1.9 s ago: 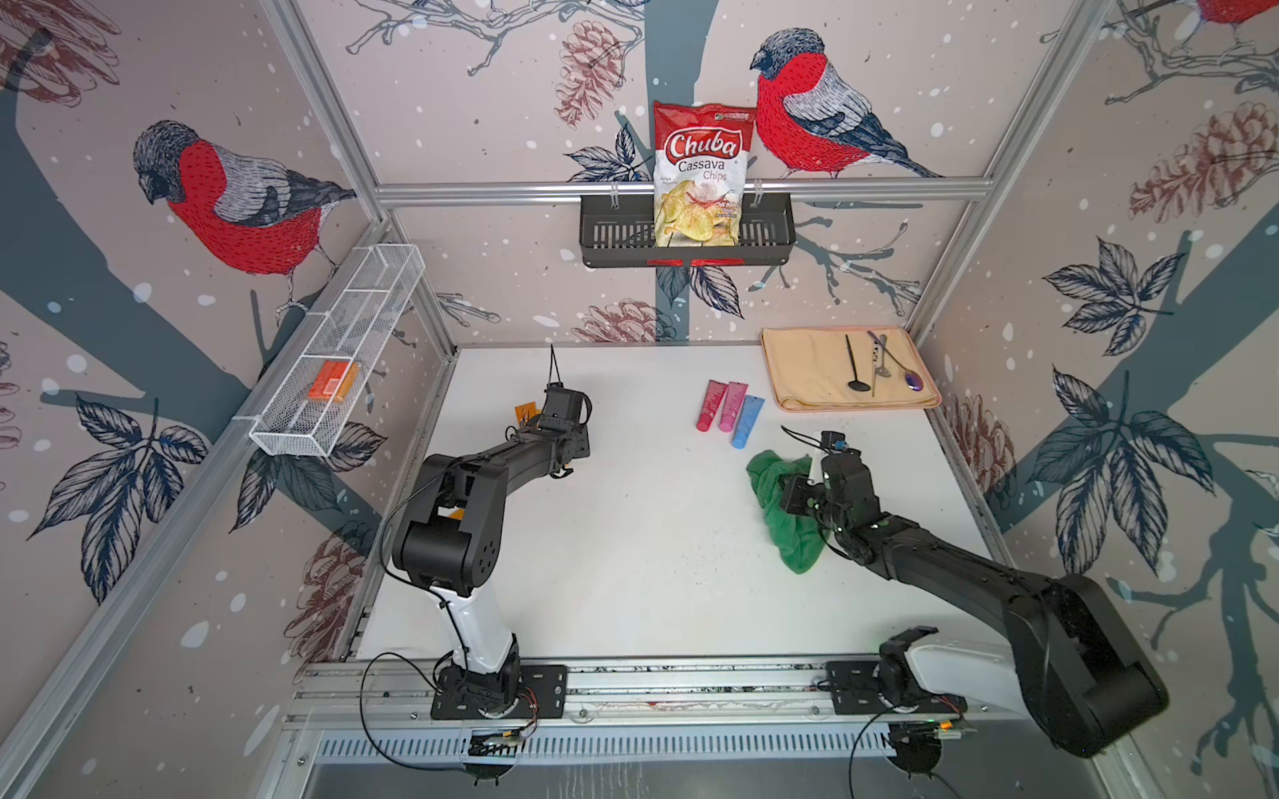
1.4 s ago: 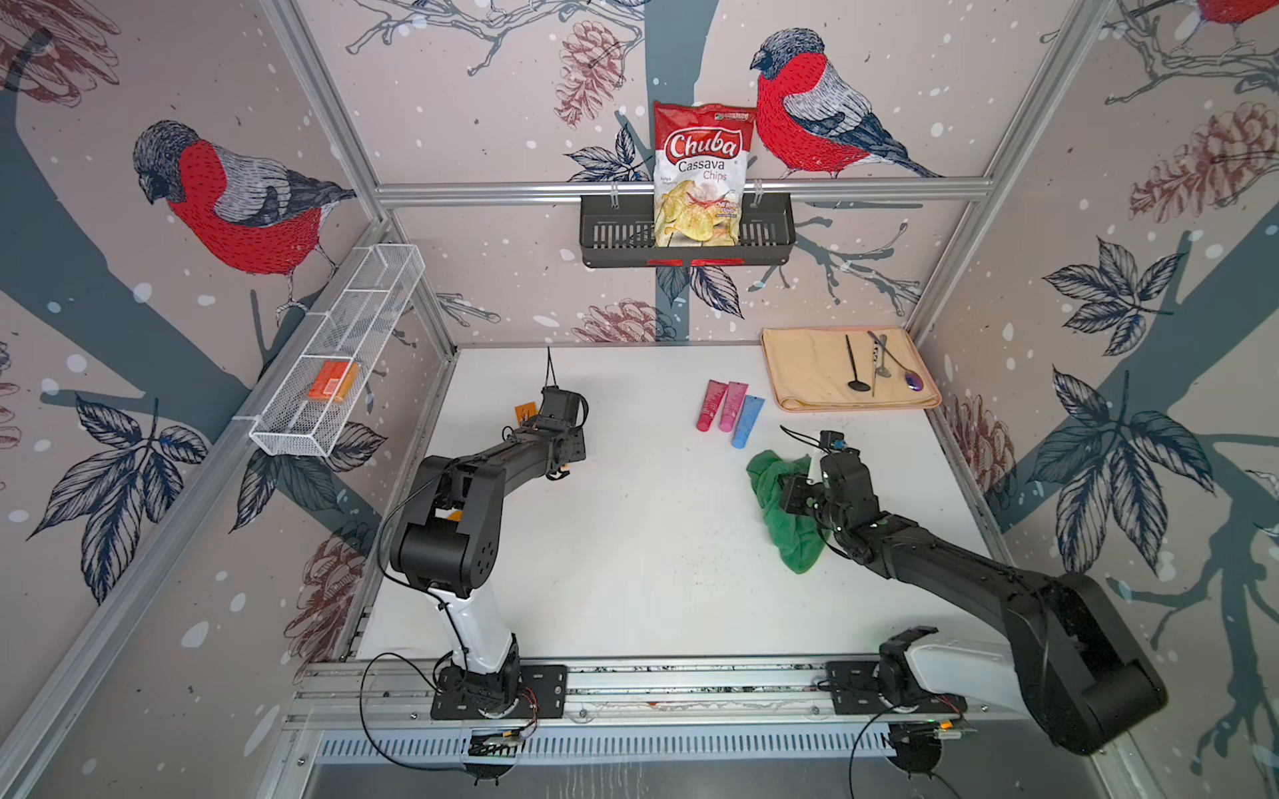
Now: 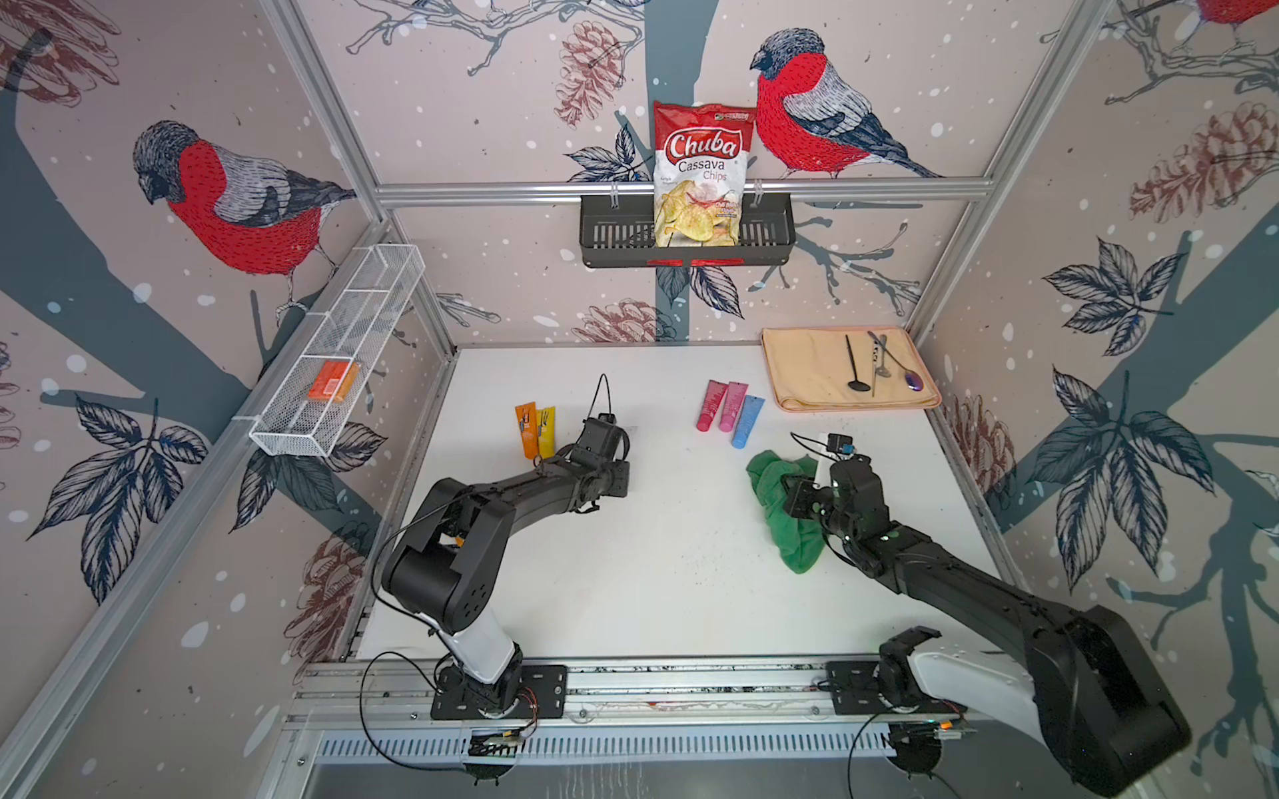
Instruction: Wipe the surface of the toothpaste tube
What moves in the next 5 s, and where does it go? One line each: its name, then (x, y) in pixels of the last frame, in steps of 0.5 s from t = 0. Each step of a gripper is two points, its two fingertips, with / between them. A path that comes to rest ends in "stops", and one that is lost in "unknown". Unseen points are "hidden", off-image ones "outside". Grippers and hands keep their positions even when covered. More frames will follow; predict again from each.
white toothpaste tube with orange cap: (621, 445) (669, 503) (688, 526) stops
green cloth: (789, 509) (778, 507) (771, 507) (768, 511) (760, 515) (747, 519) (747, 518) (752, 518) (774, 518) stops
robot's left gripper: (607, 473)/(618, 474) (660, 524)/(671, 529) (666, 548)/(678, 557) (669, 544)/(679, 551) (668, 543)/(679, 550) (667, 542)/(678, 549) (666, 540)/(676, 547) (667, 540)/(677, 547) (670, 540)/(682, 548) (665, 534)/(687, 543) (687, 536)/(701, 541)
robot's right gripper: (783, 478)/(785, 478) (766, 469)/(768, 469) (705, 497)/(706, 497) (686, 517)/(688, 517) (712, 506)/(713, 505) (690, 535)/(691, 535) (716, 510)/(717, 510) (684, 530)/(686, 529) (759, 490)/(760, 490) stops

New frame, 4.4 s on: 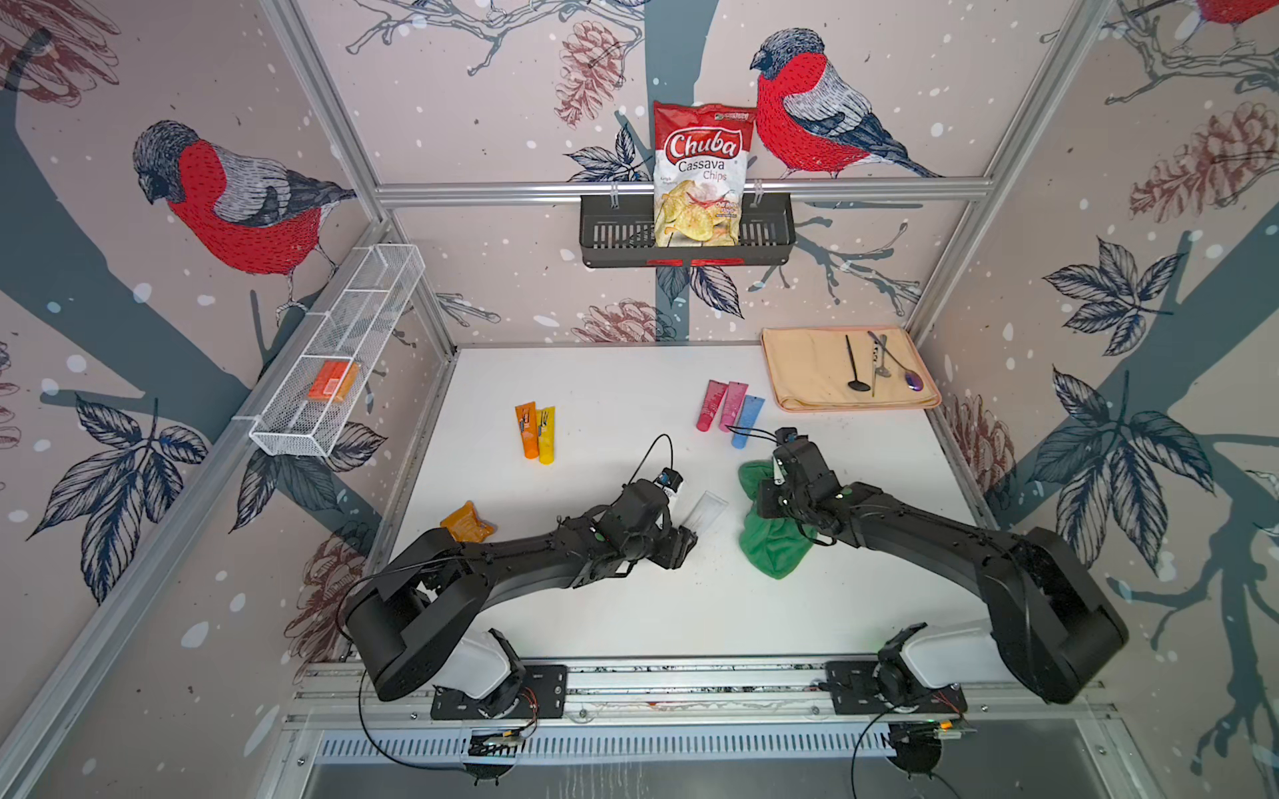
green cloth: (777, 519) (775, 519) (779, 515) (782, 511) (786, 511) (789, 511) (787, 511) (763, 517) (748, 524) (734, 528) (747, 525)
robot's left gripper: (670, 528)/(694, 541) (681, 536)/(698, 542) (691, 537)/(695, 538) (663, 500)/(666, 502) (655, 514)/(658, 517) (669, 530)/(680, 540) (668, 498)/(689, 506) (657, 547)/(682, 558) (669, 561)/(677, 564) stops
robot's right gripper: (761, 492)/(763, 491) (756, 494)/(758, 493) (756, 491)/(758, 491) (780, 475)/(782, 475) (787, 478)/(789, 478) (784, 478)/(786, 478) (779, 482)/(780, 482) (714, 490)/(715, 490) (688, 521)/(690, 520) (679, 541)/(680, 540) (702, 517)/(703, 516)

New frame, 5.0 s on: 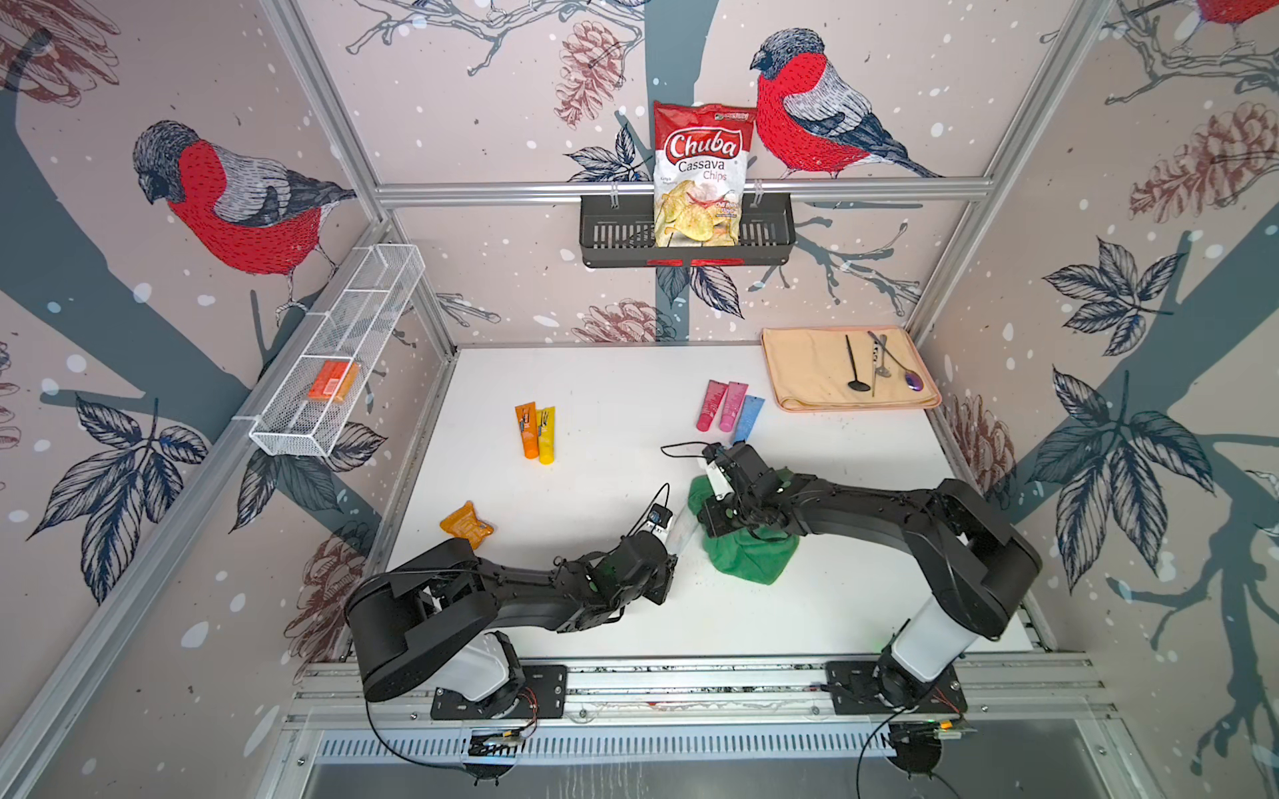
white toothpaste tube with orange cap: (679, 535) (679, 535) (679, 535) hidden (679, 535) hidden (679, 535) (677, 501) (680, 449) (690, 408) (693, 405)
green cloth: (747, 525) (745, 525) (739, 526) (734, 526) (741, 522) (737, 526) (739, 527) (769, 526) (797, 526) stops
robot's left gripper: (663, 556)/(672, 561) (664, 556)/(673, 561) (663, 555)/(672, 560) (662, 555)/(672, 560) (662, 554)/(671, 559) (662, 555)/(671, 560) (659, 553)/(668, 558) (655, 547)/(665, 552) (663, 463)/(673, 466) (680, 414)/(689, 415) (680, 422)/(692, 424)
robot's right gripper: (698, 519)/(699, 519) (684, 530)/(685, 529) (699, 509)/(700, 508) (673, 540)/(674, 539) (702, 497)/(703, 497) (676, 538)/(678, 537) (690, 527)/(691, 527) (733, 506)/(735, 506) (775, 499)/(777, 499) (757, 498)/(759, 498) (754, 499)/(756, 499)

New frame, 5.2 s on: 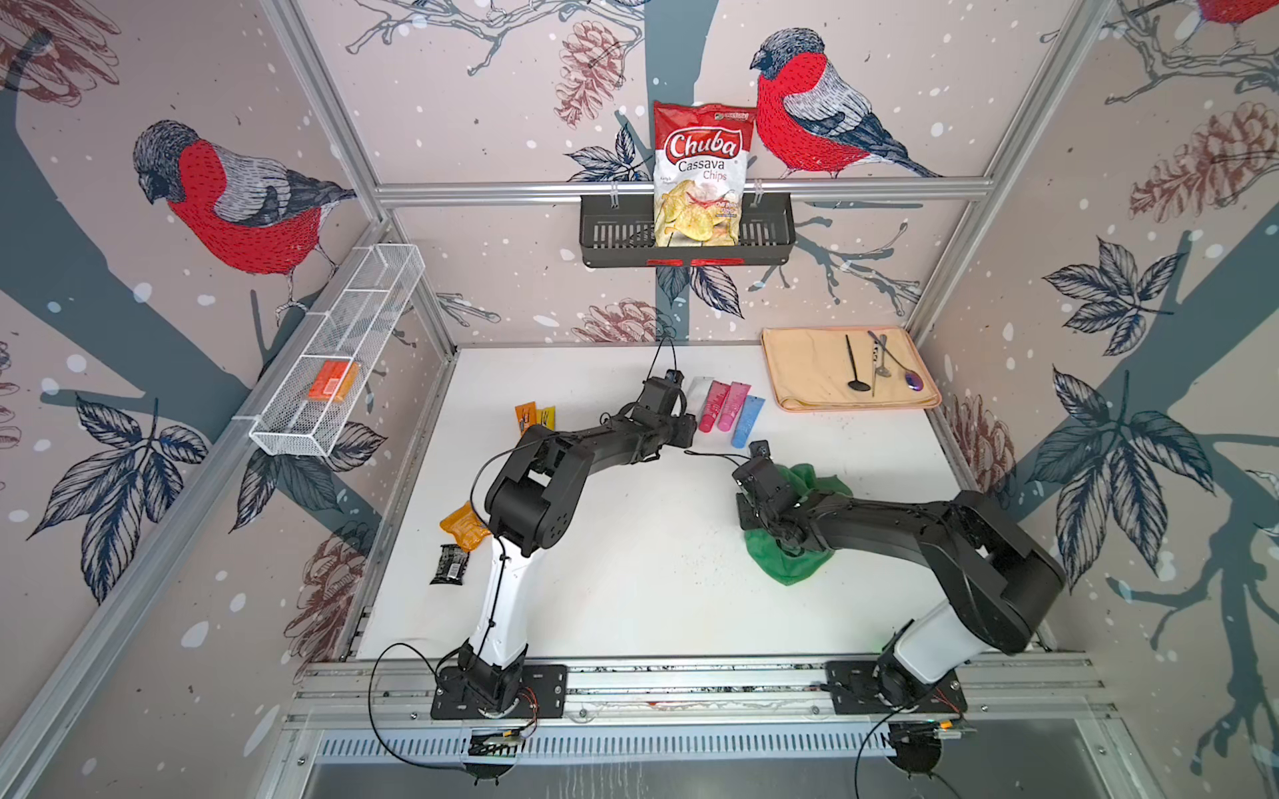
yellow toothpaste tube: (548, 433) (548, 433) hidden hidden hidden hidden (618, 445) (685, 523) (684, 529) stops
green cloth: (795, 523) (795, 523) (795, 523) (795, 523) (795, 523) (795, 523) (795, 523) (773, 519) (758, 521) (743, 522) (736, 526)
robot's left gripper: (673, 420)/(694, 424) (602, 426)/(627, 427) (532, 440)/(556, 435) (537, 439)/(556, 435) (540, 445)/(559, 441) (547, 449)/(555, 448) (609, 473)/(617, 473) (668, 544)/(676, 548) (659, 553)/(675, 564) stops
robot's right gripper: (753, 499)/(755, 499) (750, 501)/(751, 501) (748, 501)/(749, 500) (748, 501)/(749, 500) (748, 501)/(749, 500) (747, 501)/(749, 500) (763, 490)/(765, 490) (735, 486)/(737, 486) (704, 500)/(705, 500) (664, 528)/(666, 528) (700, 512)/(701, 512)

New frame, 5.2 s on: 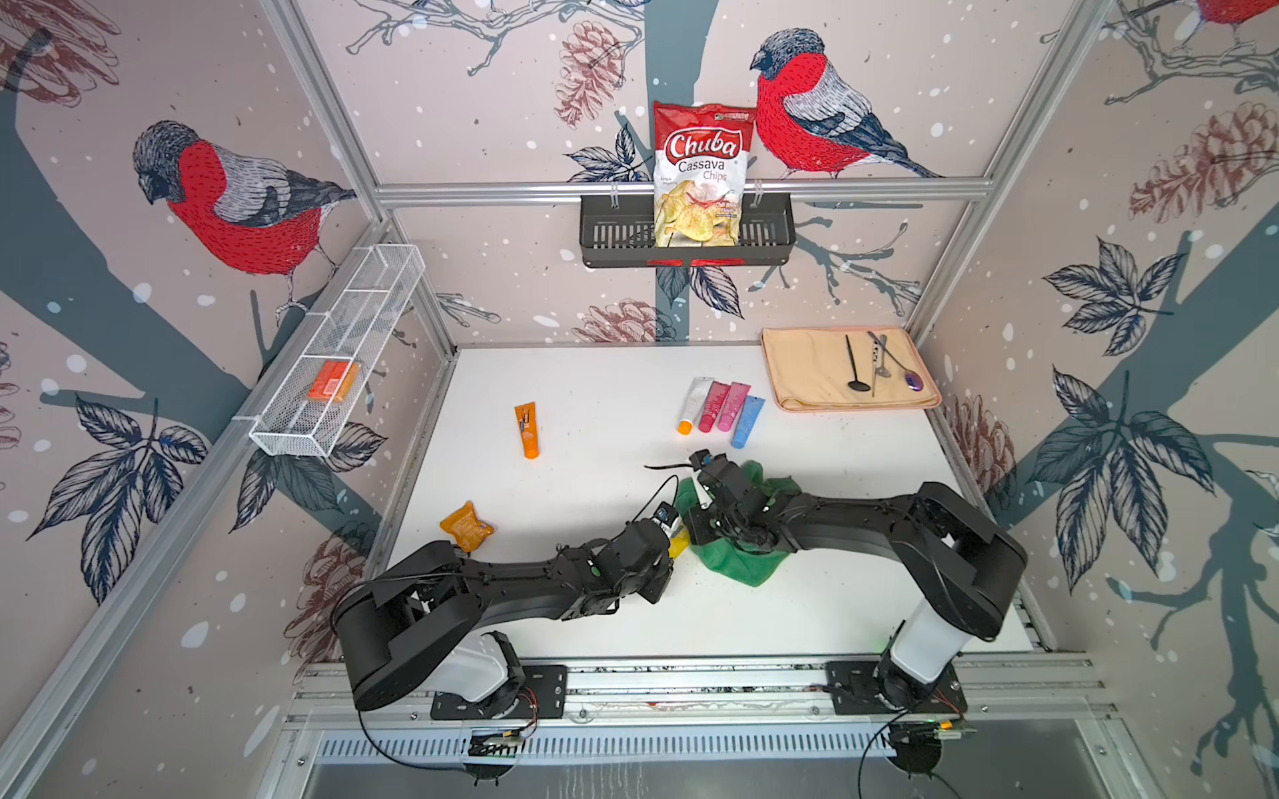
robot's right gripper: (683, 522)/(685, 522) (713, 523)/(714, 522) (688, 524)/(689, 524) (687, 522)/(689, 522) (706, 489)/(708, 488) (677, 514)/(678, 514) (707, 503)/(709, 503) (689, 524)/(690, 524) (694, 524)/(696, 524) (729, 499)/(730, 499) (698, 505)/(699, 505)

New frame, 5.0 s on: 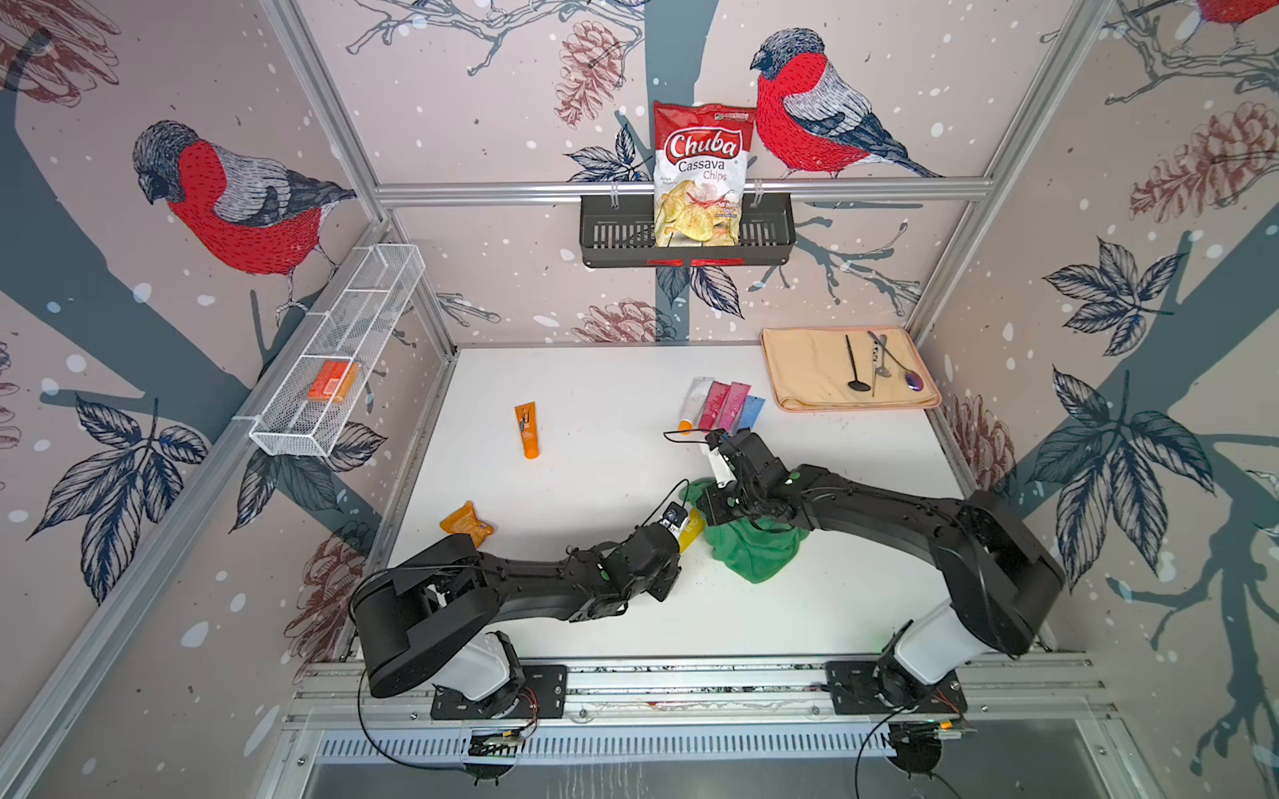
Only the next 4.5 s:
yellow toothpaste tube: (685, 535) (686, 535) (687, 533) (687, 533) (689, 535) (693, 541) (693, 543) (690, 540) (663, 529) (649, 521)
green cloth: (751, 525) (753, 523) (757, 520) (749, 524) (765, 521) (783, 522) stops
robot's left gripper: (665, 552)/(674, 559) (665, 551)/(674, 558) (666, 552)/(675, 559) (666, 552)/(675, 559) (666, 552)/(675, 559) (675, 524)/(701, 541) (678, 534)/(693, 540) (698, 549)/(700, 551) (660, 512)/(661, 513) (638, 514)/(640, 515)
robot's right gripper: (698, 505)/(699, 505) (697, 516)/(699, 516) (719, 499)/(720, 498) (697, 519)/(698, 519) (740, 494)/(742, 494) (768, 490)/(770, 490) (761, 499)/(763, 498) stops

